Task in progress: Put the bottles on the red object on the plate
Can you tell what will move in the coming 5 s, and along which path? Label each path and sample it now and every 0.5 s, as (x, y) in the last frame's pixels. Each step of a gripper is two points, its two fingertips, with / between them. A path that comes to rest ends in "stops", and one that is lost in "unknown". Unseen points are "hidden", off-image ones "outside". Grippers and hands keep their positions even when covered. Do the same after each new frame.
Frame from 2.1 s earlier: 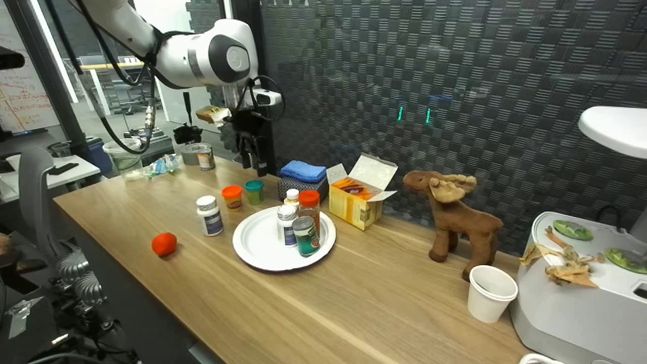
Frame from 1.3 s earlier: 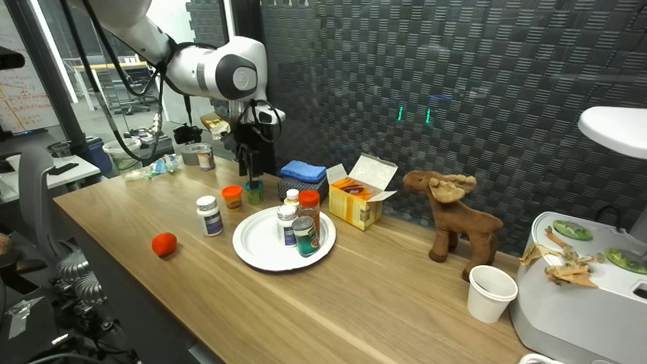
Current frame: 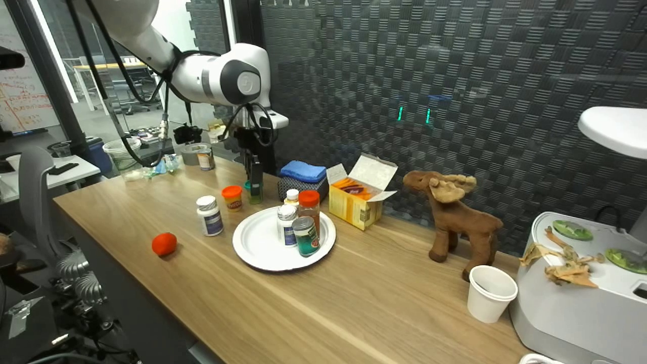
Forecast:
green tub with teal lid: (254, 192) (252, 188) (252, 190) (262, 201) (266, 209) (267, 214) stops
gripper: (256, 195)/(252, 188) (251, 190)/(251, 183) (249, 194)/(253, 187) (259, 206)/(265, 197) (261, 212)/(268, 202) (262, 217)/(270, 208) (256, 217)/(270, 201) (247, 199)/(256, 185) (240, 188)/(236, 177) (248, 188)/(231, 179) (241, 188)/(219, 180)

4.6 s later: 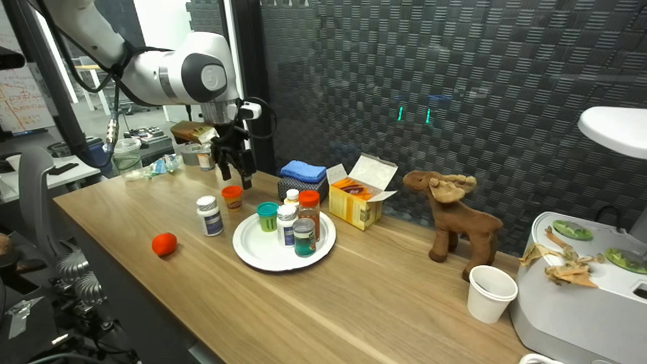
yellow tub with orange lid: (233, 197) (233, 197) (233, 197) (233, 197) (233, 197) (233, 194) (222, 195) (227, 199) (244, 204) (260, 214) (259, 219)
gripper: (248, 188)/(229, 180) (240, 188)/(217, 181) (242, 190)/(220, 183) (245, 193)/(223, 186) (241, 196)/(228, 191) (243, 193)/(232, 189) (229, 191)/(220, 186) (220, 198)/(219, 190) (243, 202)/(244, 192) (263, 213)/(261, 201) (261, 220)/(258, 208)

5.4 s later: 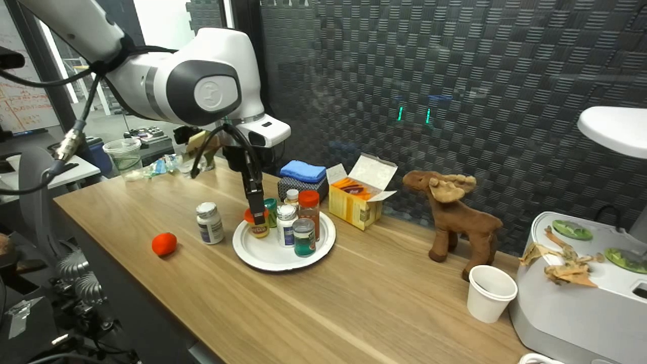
gripper: (260, 222)/(257, 210) (265, 226)/(263, 212) (266, 224)/(261, 202) (239, 206)/(234, 189) (205, 196)/(203, 184) (217, 215)/(210, 201) (221, 217)/(210, 204) (214, 214)/(202, 202) (208, 219)/(199, 206) stops

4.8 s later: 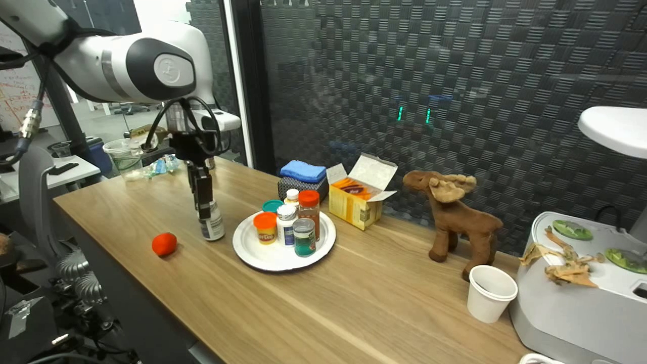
white pill bottle: (209, 220) (209, 219) (231, 234) (251, 234) (265, 234) (277, 235) (282, 237) stops
gripper: (206, 217)/(201, 209) (199, 217)/(200, 208) (220, 233)/(224, 221) (239, 232)/(244, 219) (254, 234)/(258, 220) (268, 234)/(273, 221) (270, 238)/(276, 223) (263, 237)/(272, 212) (222, 214)/(235, 193) (185, 216)/(195, 199) (189, 236)/(194, 218)

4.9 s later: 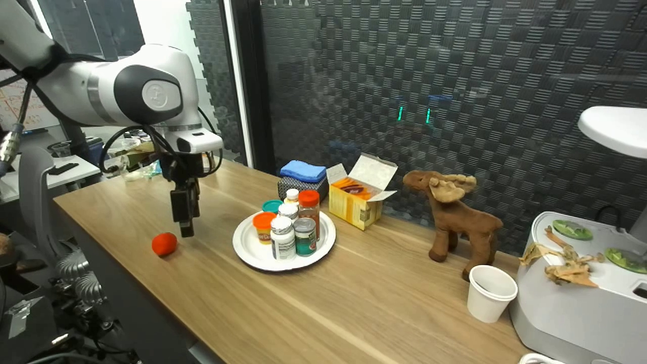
red toy tomato: (164, 244) (164, 244) (164, 244) (164, 244) (164, 244) (166, 243) (173, 237) (197, 233) (219, 231) (236, 228) (261, 244)
gripper: (189, 235)/(195, 217) (183, 238)/(187, 220) (176, 245)/(178, 229) (174, 250)/(171, 233) (162, 256)/(159, 239) (163, 255)/(161, 245) (167, 253)/(167, 242) (188, 244)/(196, 231) (213, 250)/(224, 236) (226, 243)/(238, 229) (234, 241)/(251, 222)

